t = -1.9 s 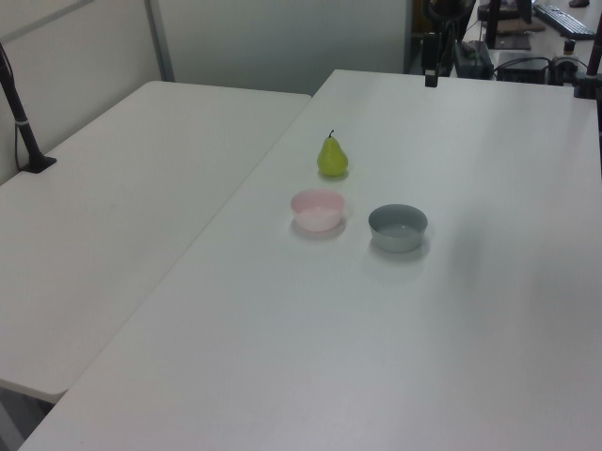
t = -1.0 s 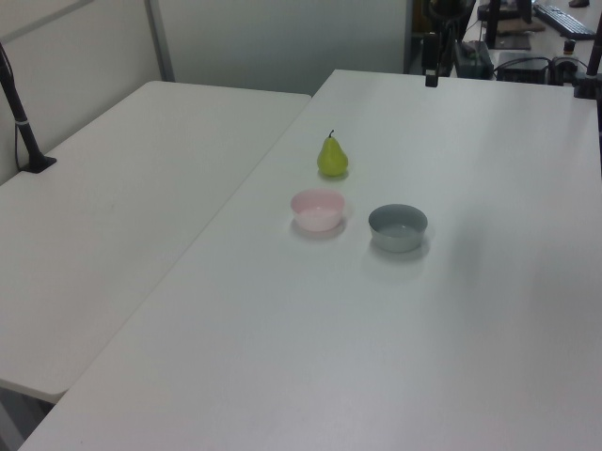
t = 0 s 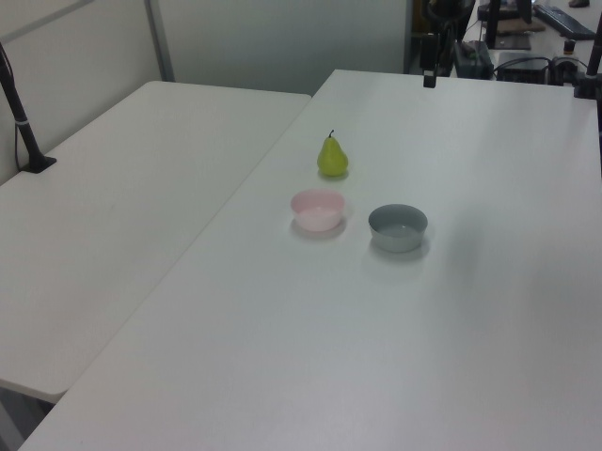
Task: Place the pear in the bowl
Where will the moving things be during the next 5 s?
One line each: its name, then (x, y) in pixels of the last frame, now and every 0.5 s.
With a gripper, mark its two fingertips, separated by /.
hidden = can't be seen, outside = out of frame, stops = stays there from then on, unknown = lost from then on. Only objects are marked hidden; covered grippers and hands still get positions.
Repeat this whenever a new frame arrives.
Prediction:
green pear: (332, 158) (332, 158) (332, 158) (332, 158) (332, 158) (332, 158) (331, 157) (331, 157) (328, 137) (334, 117) (337, 113)
gripper: (443, 67)/(430, 86) (414, 75)/(400, 93) (386, 98)/(371, 117) (369, 117)/(354, 136) (356, 131)/(340, 150) (342, 143)/(327, 161) (336, 148)/(324, 164) (335, 149)/(323, 163) (331, 129)/(319, 142) (338, 110)/(325, 124) (345, 100)/(332, 114)

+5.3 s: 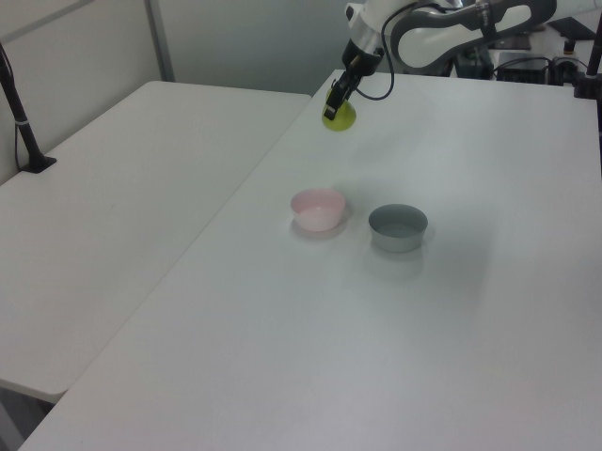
green pear: (339, 112) (326, 145) (326, 167) (321, 177) (320, 186) (320, 195) (322, 199) stops
gripper: (341, 103)/(329, 117) (327, 135)/(316, 150) (326, 158)/(316, 174) (322, 168)/(311, 184) (318, 176)/(309, 192) (320, 184)/(310, 200) (321, 185)/(311, 204) (323, 181)/(311, 203) (327, 164)/(314, 186) (354, 126)/(340, 148) (391, 100)/(376, 122)

